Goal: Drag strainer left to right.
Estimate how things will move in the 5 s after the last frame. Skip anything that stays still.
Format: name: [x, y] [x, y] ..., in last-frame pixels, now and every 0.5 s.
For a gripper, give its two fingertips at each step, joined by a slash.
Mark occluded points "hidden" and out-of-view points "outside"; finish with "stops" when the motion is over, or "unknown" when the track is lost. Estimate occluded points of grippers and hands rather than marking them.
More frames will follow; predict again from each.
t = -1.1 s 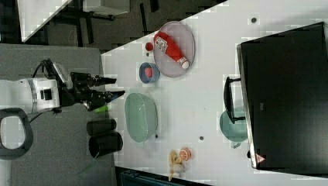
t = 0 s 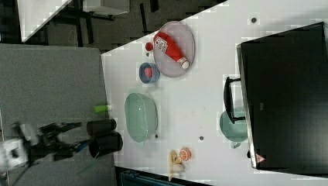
green oval strainer: [141, 117] [141, 117] [141, 117] [141, 117] [142, 117] [144, 117] [148, 117] [155, 117] [164, 114] [174, 111] [187, 109]
black robot gripper: [81, 124]/[91, 141] [104, 119]/[112, 136] [125, 114]/[130, 132] [139, 111]/[142, 130] [147, 109]/[149, 128] [149, 107]/[151, 127] [152, 105]/[154, 126] [160, 103]/[162, 125] [170, 100]/[172, 123] [181, 96]/[183, 120] [195, 94]/[197, 119]

